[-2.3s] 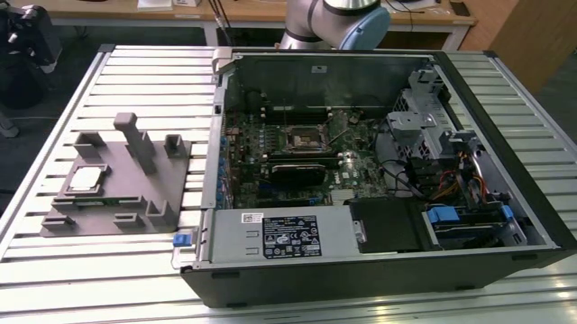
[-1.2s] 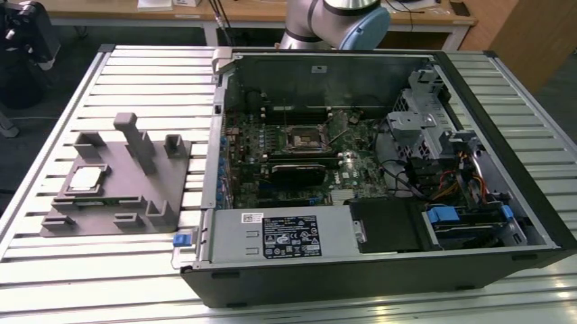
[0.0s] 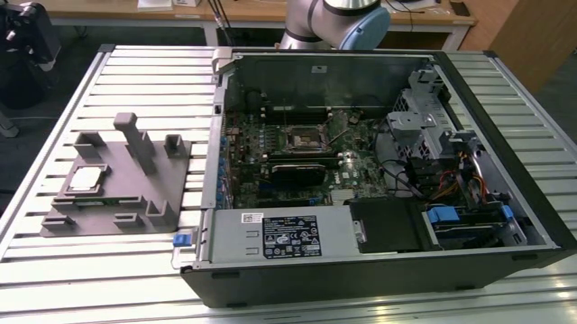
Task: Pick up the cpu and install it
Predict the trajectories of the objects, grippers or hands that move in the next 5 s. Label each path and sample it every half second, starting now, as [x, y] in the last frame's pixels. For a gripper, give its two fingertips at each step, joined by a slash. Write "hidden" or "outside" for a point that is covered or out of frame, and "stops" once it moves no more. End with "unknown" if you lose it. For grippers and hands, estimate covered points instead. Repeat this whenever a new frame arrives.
gripper: [66, 101]/[24, 101] [66, 102]/[24, 103] [66, 103]/[25, 104] [66, 104]/[25, 104] [66, 104]/[25, 105] [68, 106]/[26, 106] [69, 107]/[27, 108] [69, 107]/[28, 108] [70, 109]/[29, 110] [70, 113]/[29, 114] [71, 115]/[30, 116]

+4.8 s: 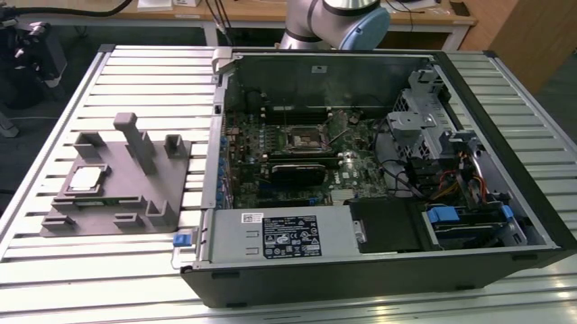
gripper: [71, 115]/[30, 116] [71, 118]/[31, 119] [71, 122]/[31, 123] [72, 125]/[32, 126] [73, 127]/[34, 128] [75, 129]/[36, 129] [80, 129]/[32, 130] [81, 132]/[34, 134] [83, 135]/[36, 137] stops

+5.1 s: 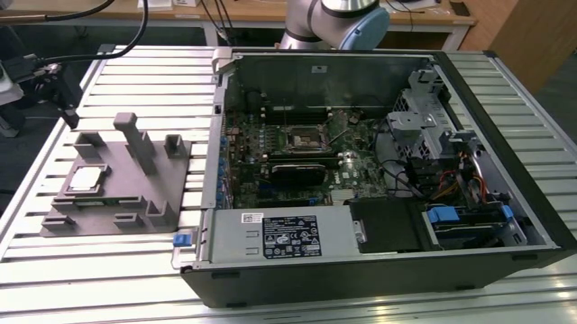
gripper: [85, 137]/[38, 140] [85, 138]/[39, 140] [86, 139]/[40, 141] [86, 139]/[40, 142] [87, 140]/[41, 142] [87, 140]/[41, 142] [87, 141]/[41, 143] [89, 145]/[44, 147] stops

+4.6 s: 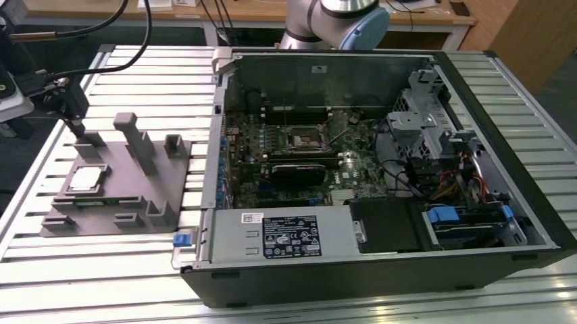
gripper: [90, 146]/[45, 148] [90, 147]/[46, 149] [91, 150]/[46, 152] [93, 153]/[49, 154] [95, 156]/[52, 158] [96, 156]/[54, 158] [98, 159]/[55, 160] [98, 160]/[56, 162] stops

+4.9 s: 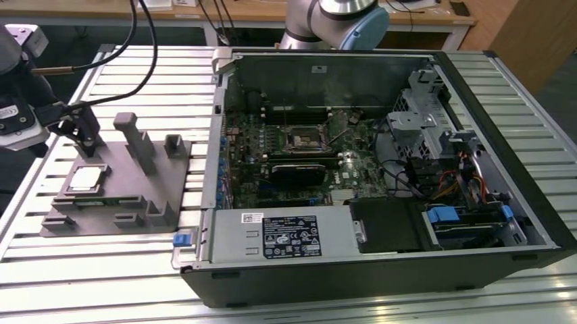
gripper: [100, 163]/[59, 164] [101, 164]/[60, 165] [102, 165]/[61, 167] [103, 167]/[62, 168] [103, 168]/[63, 169] [106, 171]/[66, 173] stops

